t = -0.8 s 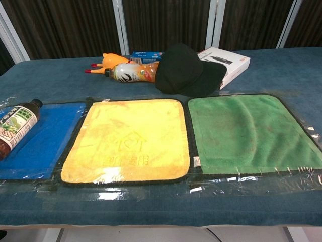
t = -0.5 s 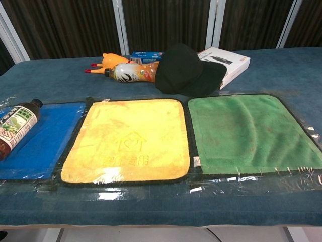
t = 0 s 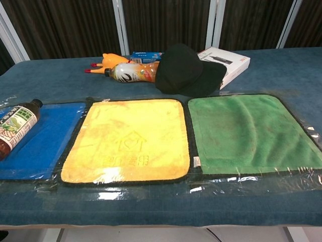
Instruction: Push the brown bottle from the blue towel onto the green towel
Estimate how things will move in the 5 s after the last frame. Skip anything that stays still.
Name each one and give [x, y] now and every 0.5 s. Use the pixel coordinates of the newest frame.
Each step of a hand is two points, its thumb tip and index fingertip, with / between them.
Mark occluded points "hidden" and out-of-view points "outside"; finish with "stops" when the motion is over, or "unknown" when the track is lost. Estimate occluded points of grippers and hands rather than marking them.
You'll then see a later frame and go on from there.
brown tea bottle: [14, 131] [15, 131] [26, 133] [43, 133] [61, 134] [80, 134] [98, 134] [115, 134] [129, 134] [136, 134] [148, 134]
black five-fingered robot hand: outside outside [0, 111]/[10, 113] [13, 112]/[26, 114] [28, 113]/[43, 115] [44, 114]/[59, 116] [62, 116]/[75, 117] [84, 117]/[95, 118] [99, 119]/[109, 120] [111, 116]/[119, 119] [127, 115]/[133, 119]

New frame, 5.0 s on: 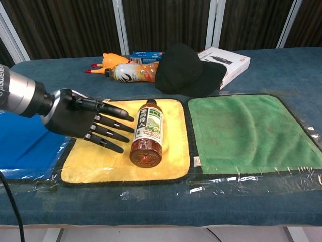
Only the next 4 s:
brown tea bottle: [148, 134] [163, 133] [179, 133] [198, 132] [218, 132] [235, 131] [244, 131] stops
black five-fingered robot hand: [127, 115]/[133, 119] [141, 112]/[147, 118] [156, 118]/[160, 124] [180, 117]/[180, 123] [203, 117]/[199, 124] [223, 118]/[217, 125] [225, 111]/[220, 112] [177, 90]/[178, 67] outside

